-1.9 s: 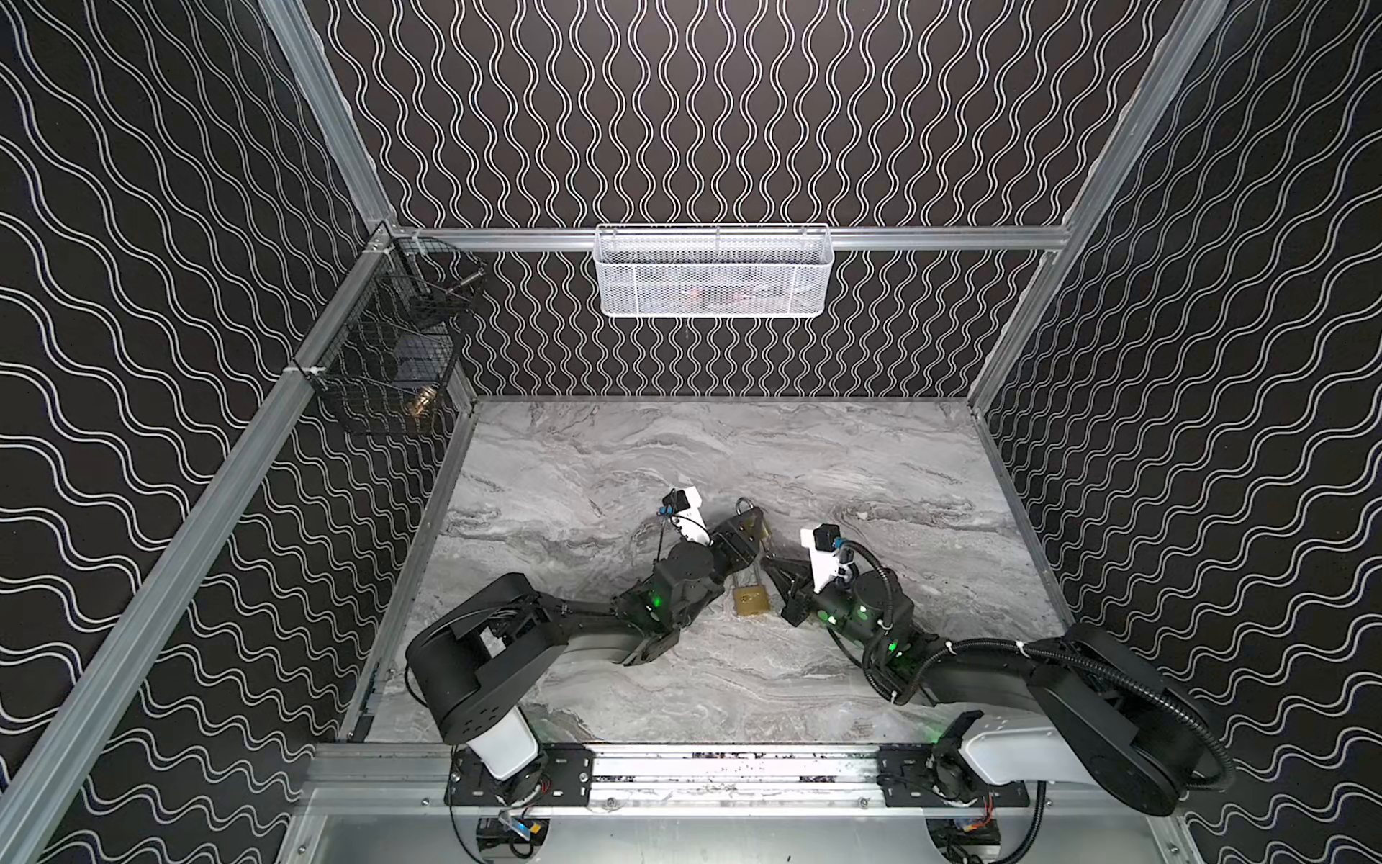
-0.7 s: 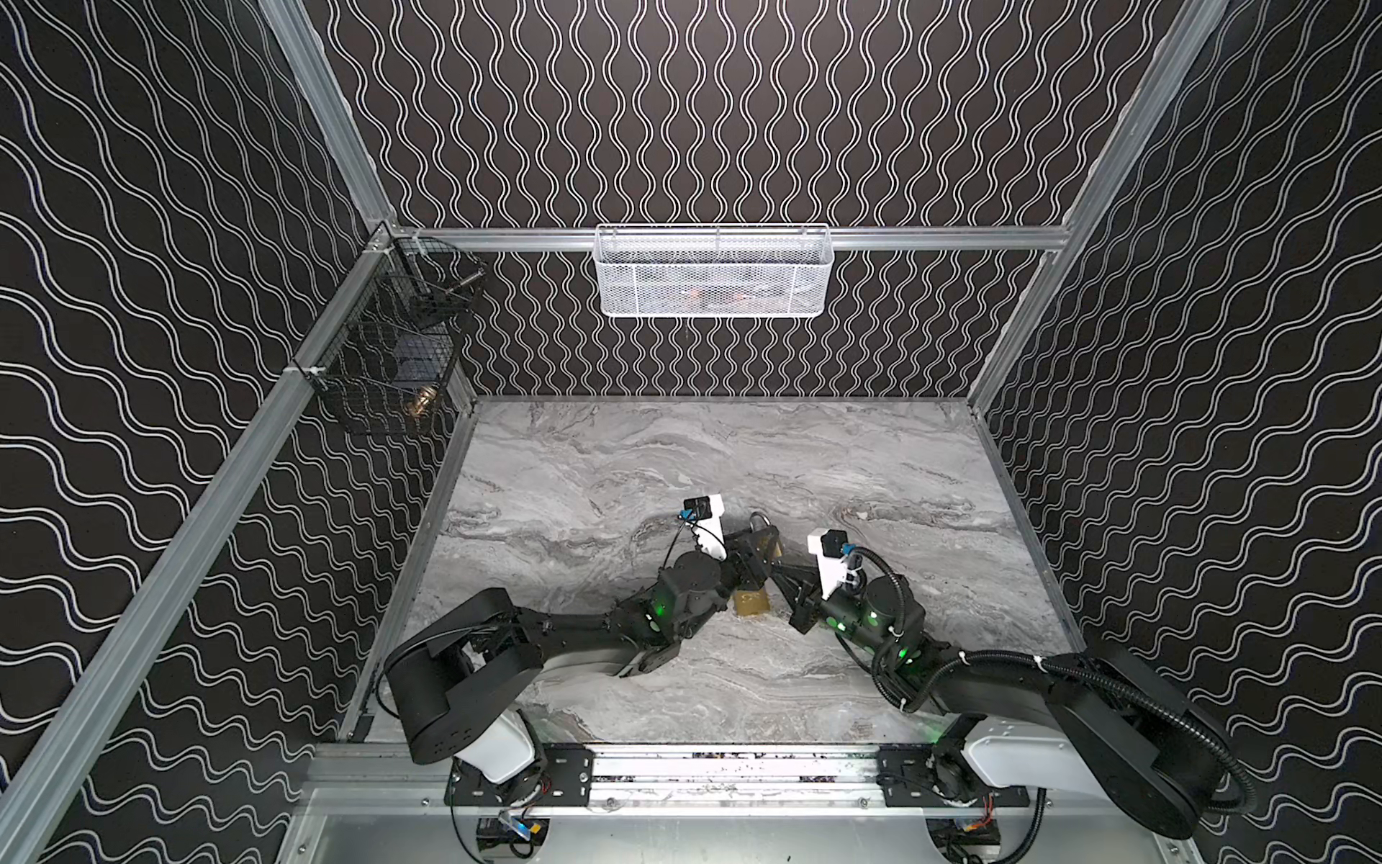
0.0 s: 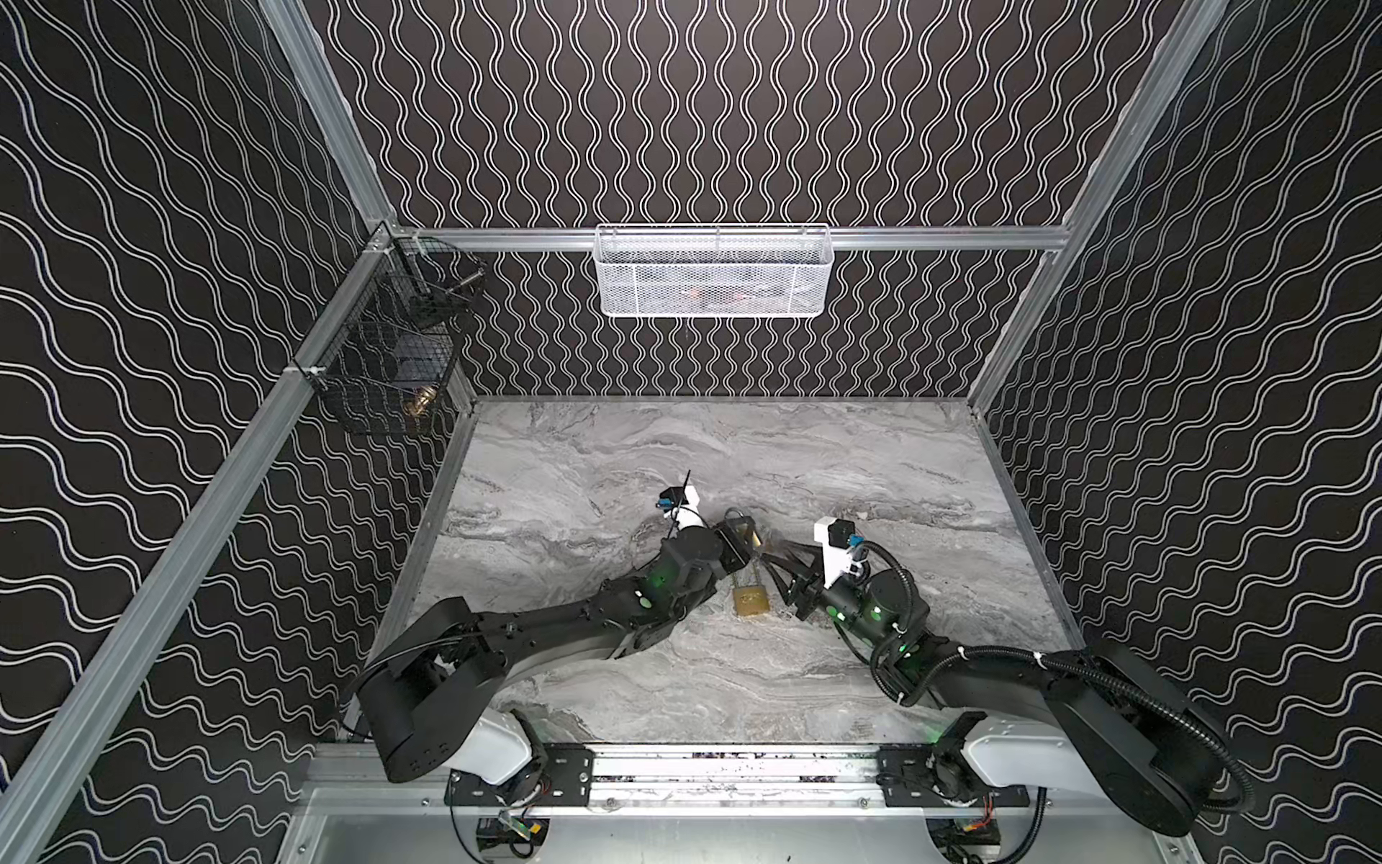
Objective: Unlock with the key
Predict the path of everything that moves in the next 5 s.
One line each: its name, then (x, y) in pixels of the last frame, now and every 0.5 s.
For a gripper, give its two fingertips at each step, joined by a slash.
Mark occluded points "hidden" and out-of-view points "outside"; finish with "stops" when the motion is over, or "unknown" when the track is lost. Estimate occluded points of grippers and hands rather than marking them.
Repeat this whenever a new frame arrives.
small brass padlock: (749, 534) (756, 538) (758, 536) (760, 536) (777, 527) (790, 518) (781, 513) (776, 510) (779, 506) (784, 501) (758, 508)
small silver key: (762, 553) (762, 555) (767, 553) (771, 551) (785, 543) (799, 536) (788, 534) (784, 532) (786, 530) (788, 527) (769, 534)
left gripper: (749, 521)/(754, 542) (751, 525)/(756, 549) (756, 527)/(758, 549) (762, 527)/(764, 546) (753, 515)/(760, 538) (747, 503)/(758, 529) (765, 510)/(769, 531) (774, 514)/(776, 524) (779, 511)/(781, 519) (782, 508)/(784, 516) (760, 508)/(760, 516)
right gripper: (760, 555)/(773, 542) (758, 557)/(771, 544) (760, 555)/(773, 540) (769, 553)/(775, 542) (783, 543)/(790, 534) (795, 534)/(803, 527) (786, 530)/(794, 523) (784, 529)/(792, 521) (784, 526)/(792, 517) (786, 521)/(797, 514) (805, 549)/(816, 531)

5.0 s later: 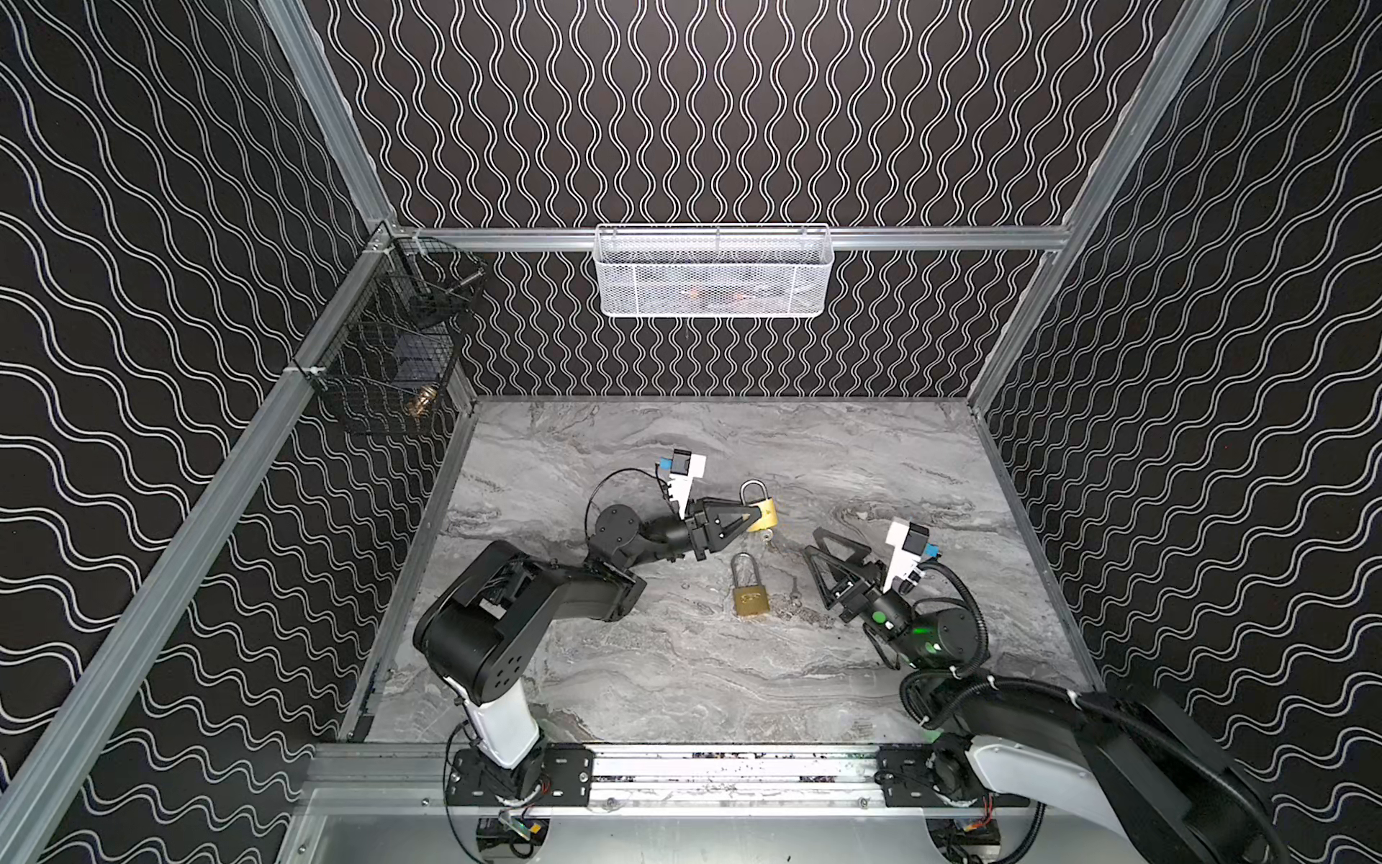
small brass padlock: (758, 508) (736, 514) (719, 520) (717, 523) (716, 523) (716, 523) (723, 522) (731, 521) (723, 515) (726, 543) (731, 551)
small silver key: (769, 534) (745, 538) (728, 544) (723, 549) (722, 549) (722, 549) (727, 549) (731, 549) (723, 543) (726, 572) (731, 579)
left gripper: (760, 508)/(760, 516) (739, 512)/(741, 521) (721, 520)/(724, 528) (719, 523)/(721, 531) (718, 523)/(720, 531) (718, 523)/(720, 531) (725, 522)/(727, 530) (731, 521)/(733, 529) (725, 515)/(727, 524) (727, 543)/(729, 552) (731, 551)/(733, 561)
right gripper: (805, 549)/(816, 531) (764, 555)/(784, 542) (724, 567)/(746, 546) (717, 559)/(734, 538) (715, 555)/(729, 535) (713, 551)/(726, 534) (717, 552)/(730, 539) (721, 553)/(733, 543) (725, 563)/(750, 543) (739, 545)/(766, 516) (727, 537)/(745, 518)

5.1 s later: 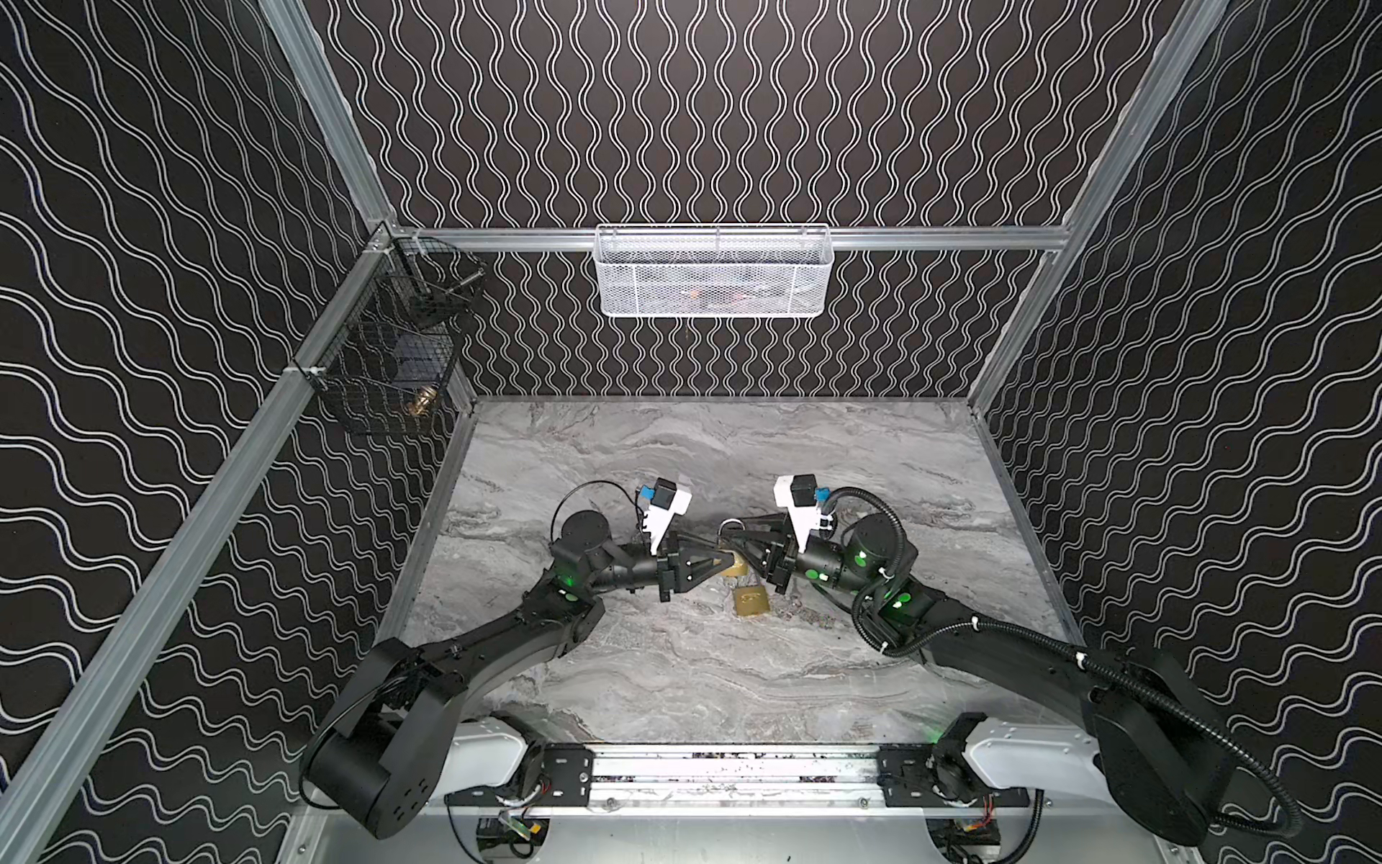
small brass padlock: (732, 551) (736, 550) (736, 547) (732, 543) (732, 540) (734, 534) (734, 525) (721, 524) (742, 542) (756, 548) (765, 549)
small silver key: (732, 579) (736, 578) (734, 573) (730, 567) (730, 564) (732, 555) (732, 549) hidden (739, 570) (748, 572) (757, 572)
left gripper: (732, 551)/(734, 562) (736, 551)/(738, 562) (740, 552)/(747, 567) (737, 550)/(750, 569) (736, 544)/(749, 562) (736, 538)/(749, 557) (734, 531)/(745, 549) (720, 529)/(728, 541) (744, 552)/(753, 565) (756, 561)/(767, 572) (765, 562)/(776, 572)
right gripper: (723, 536)/(739, 521) (730, 534)/(742, 519) (734, 532)/(744, 518) (732, 528)/(741, 517) (732, 527)/(741, 516) (734, 518)/(743, 508) (732, 510)/(743, 501) (746, 513)/(765, 501) (785, 527)/(799, 513) (781, 525)/(788, 508) (776, 529)/(775, 511)

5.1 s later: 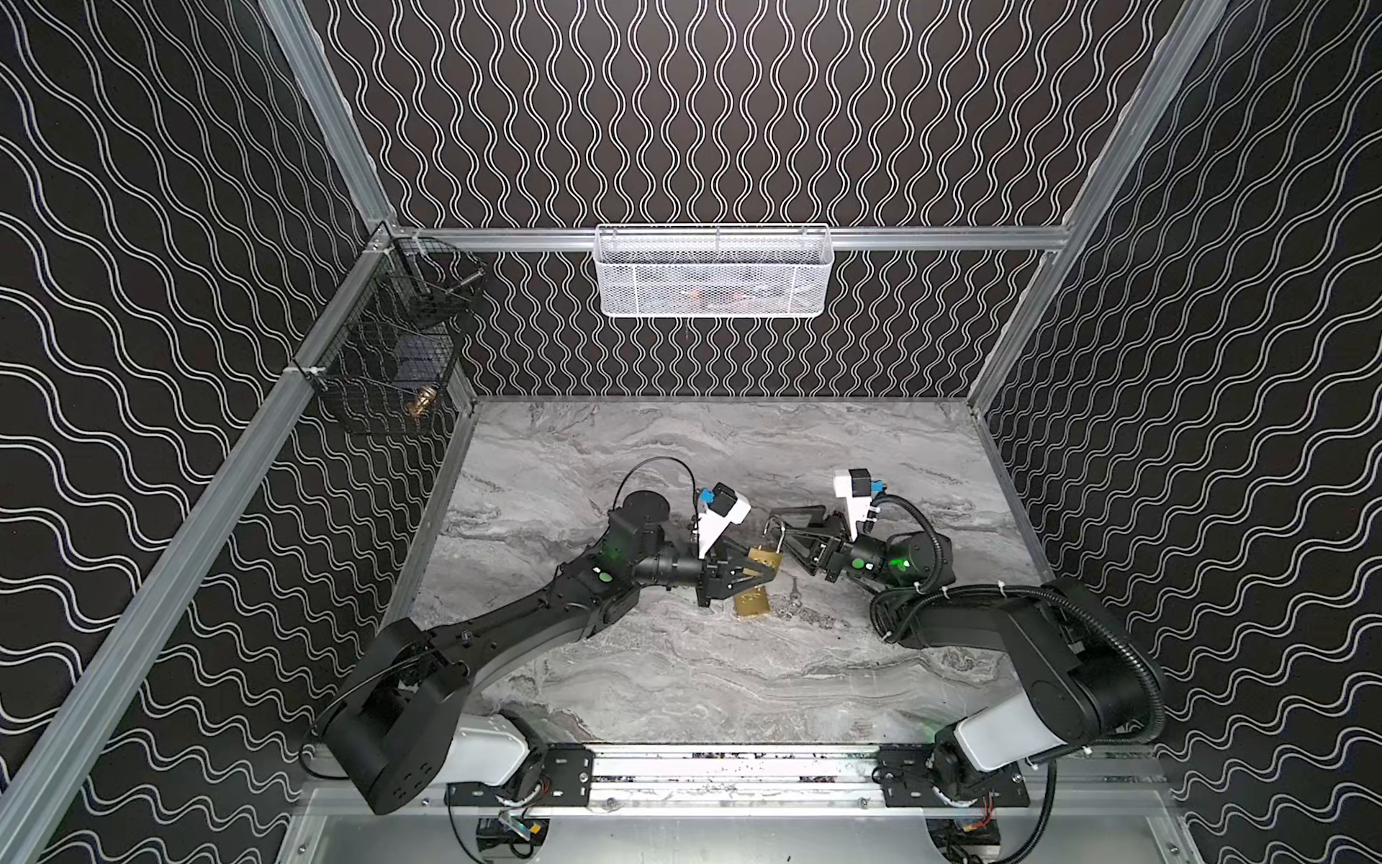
small brass padlock: (767, 549) (769, 546) (767, 536) (754, 511) (737, 481) (721, 476) stops
small silver key: (758, 572) hidden hidden hidden hidden hidden (704, 492) stops
left gripper: (767, 562)/(777, 572) (768, 558)/(779, 568) (763, 547)/(774, 556) (750, 520)/(760, 530) (733, 486)/(742, 499) (719, 479)/(727, 491) (705, 473)/(711, 484) (704, 473)/(712, 484) (704, 471)/(713, 484) (699, 466)/(709, 484) (686, 464)/(697, 482)
right gripper: (775, 529)/(773, 512) (777, 524)/(779, 507) (777, 518)/(788, 501) (780, 526)/(800, 506) (784, 539)/(813, 516) (775, 535)/(811, 511) stops

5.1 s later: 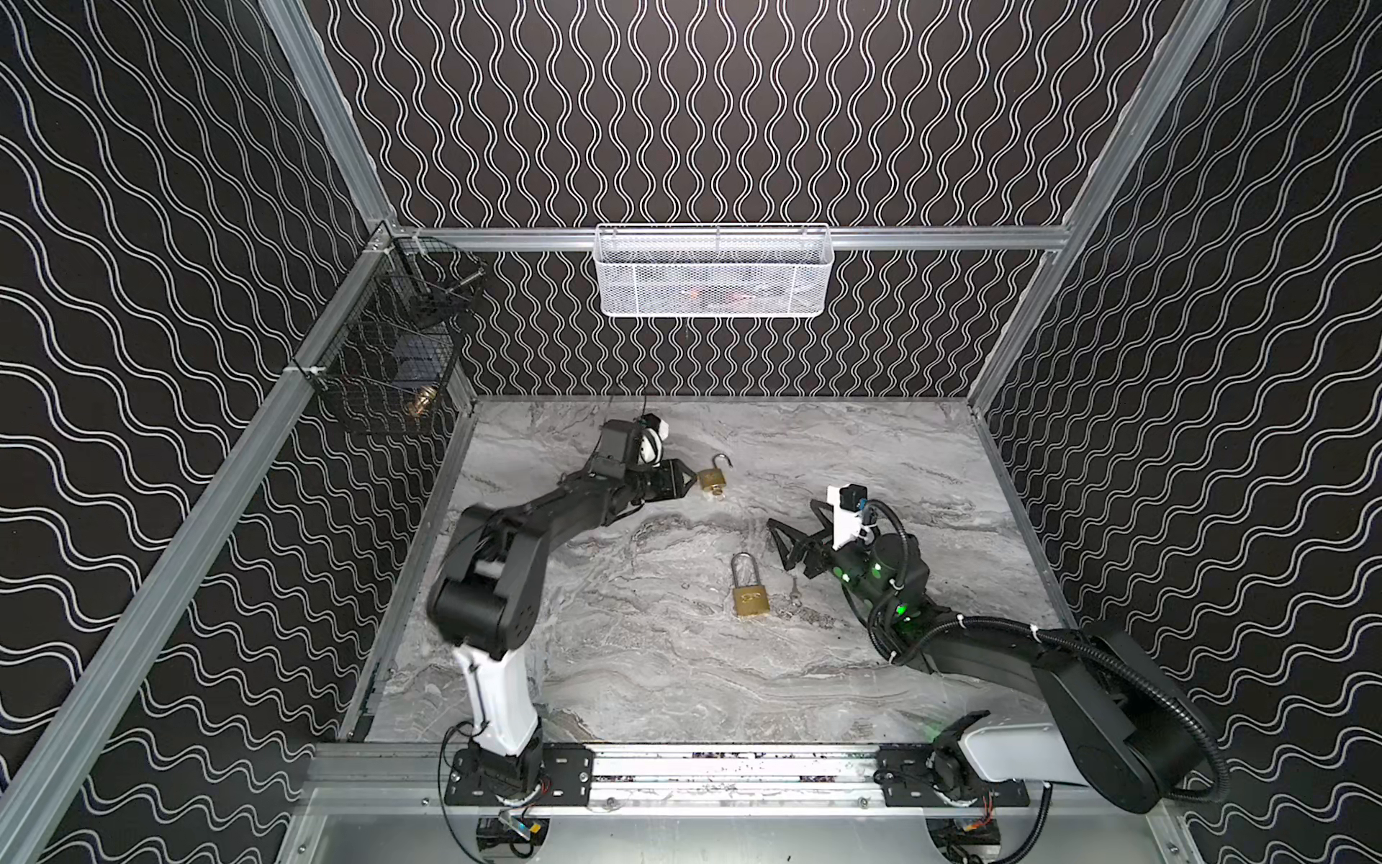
left gripper: (685, 464)/(695, 482) (691, 519)/(703, 526) (690, 560)/(698, 565) (691, 560)/(700, 566) (695, 552)/(704, 559) (718, 562)/(726, 568) (743, 577)/(751, 583) (765, 584)/(773, 592) (780, 562)/(788, 580) (786, 562)/(790, 570) (785, 561)/(790, 567)
right gripper: (769, 521)/(812, 501) (776, 549)/(804, 539) (779, 601)/(790, 584) (784, 609)/(789, 596) (785, 606)/(790, 597) (790, 600)/(795, 592) (791, 582)/(795, 575) (787, 561)/(792, 555) stops

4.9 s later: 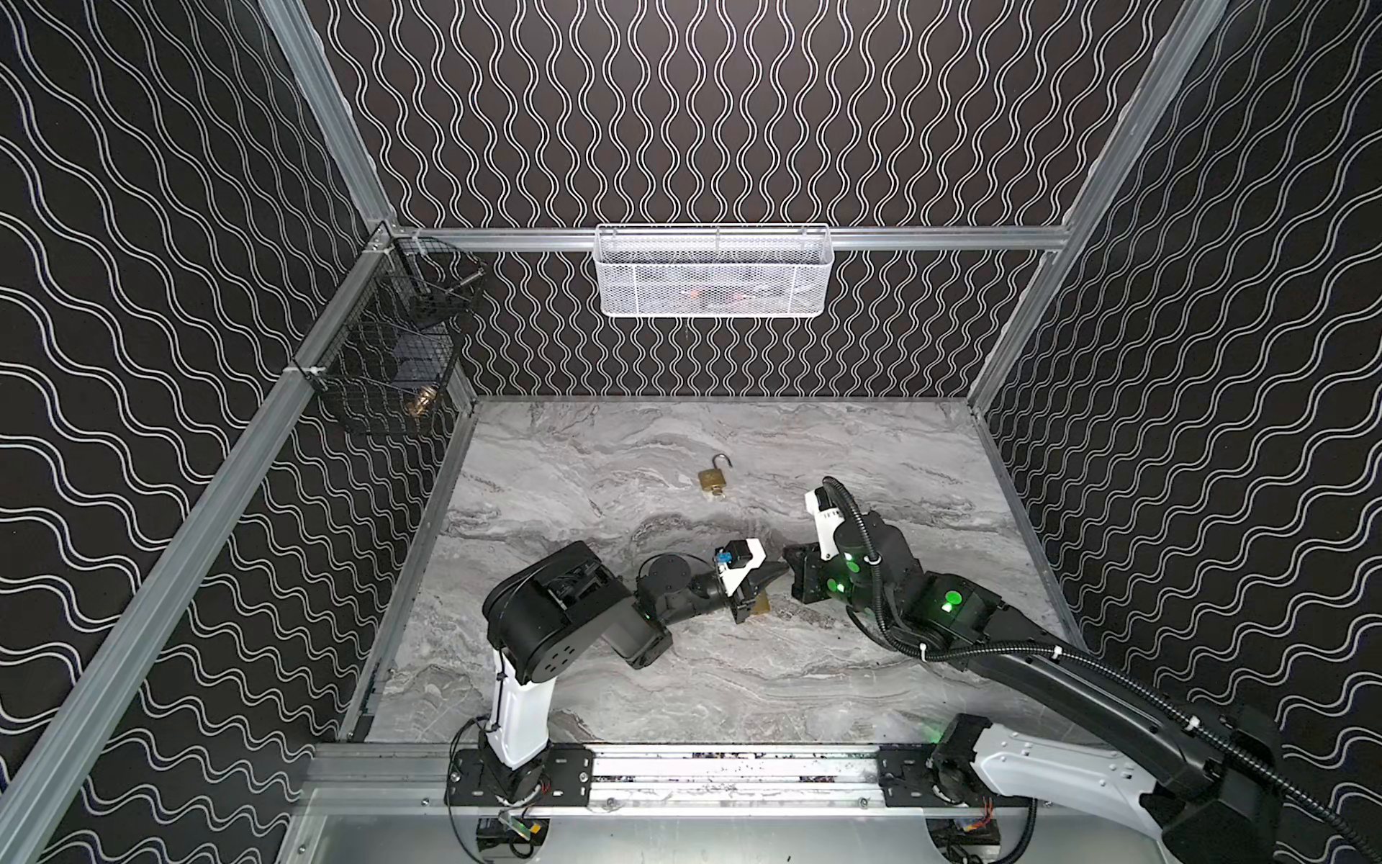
small silver key: hidden hidden hidden hidden (755, 515) (783, 529) (798, 567) stops
left gripper: (786, 562)/(790, 568) (782, 555)/(786, 562) (760, 526)/(765, 532) (728, 493)/(734, 499) (745, 488)/(749, 494) (777, 495)/(778, 504) (802, 531)/(795, 541) stops
right gripper: (782, 555)/(790, 549) (786, 551)/(803, 544) (835, 544)/(857, 539) (815, 536)/(840, 526) (795, 510)/(816, 495) (850, 512)/(868, 488) (839, 549)/(855, 520) (816, 574)/(825, 543) (797, 581)/(809, 552) (797, 581)/(807, 558) (797, 579)/(805, 566)

